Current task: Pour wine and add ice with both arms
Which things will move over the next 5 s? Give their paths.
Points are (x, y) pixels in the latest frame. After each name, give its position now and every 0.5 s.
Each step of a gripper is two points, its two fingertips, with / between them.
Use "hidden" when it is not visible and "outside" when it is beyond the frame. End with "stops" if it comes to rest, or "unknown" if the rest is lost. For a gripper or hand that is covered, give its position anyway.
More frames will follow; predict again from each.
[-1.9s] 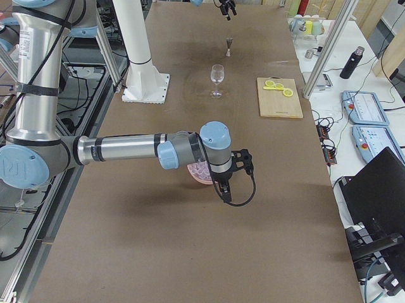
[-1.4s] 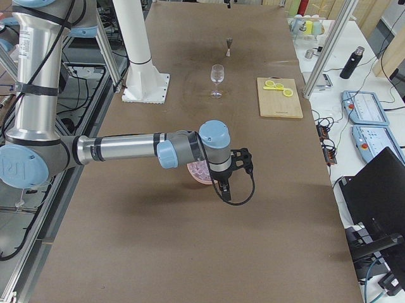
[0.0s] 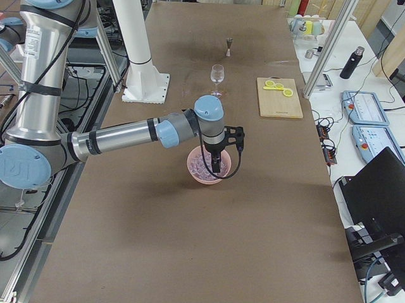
clear ice cube: (206, 169) (206, 169) (206, 169) (206, 169) (206, 169) (207, 166) (212, 157) (216, 148) (222, 135) (233, 108) (232, 91)
robot's right gripper: (218, 152)/(218, 171) (214, 143)/(213, 159) (211, 149)/(211, 165) (211, 155)/(212, 169) (209, 155)/(210, 167) (207, 157)/(207, 169) (206, 160)/(207, 166) (210, 151)/(211, 155) (226, 130)/(226, 134) (237, 106)/(237, 109) (232, 83)/(232, 86)

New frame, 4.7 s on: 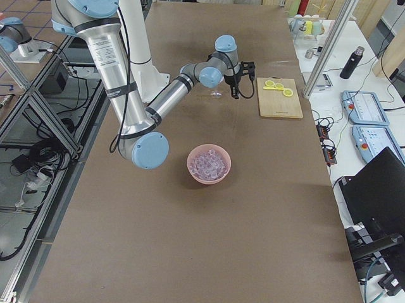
clear ice cube: (237, 98) (229, 87) (222, 76) (214, 65) (215, 65) (216, 66) (218, 66) (217, 70) (217, 75) (217, 80) hidden
robot's right gripper: (236, 95)/(237, 99) (229, 77)/(228, 80) (218, 69)/(218, 71) (214, 64)/(214, 67) (216, 63)/(216, 65) (217, 65)/(216, 67) (218, 66)/(217, 68) (220, 61)/(218, 68) (220, 58)/(218, 67) (227, 62)/(226, 71) (243, 83)/(245, 94)

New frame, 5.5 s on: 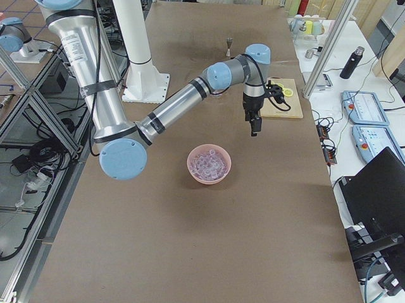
robot's right gripper: (247, 121)/(253, 135) (232, 161)/(240, 180) (209, 201)/(214, 222) (202, 208)/(203, 230) (202, 213)/(201, 237) (205, 206)/(205, 230) (212, 196)/(214, 218) (214, 193)/(217, 215) stops

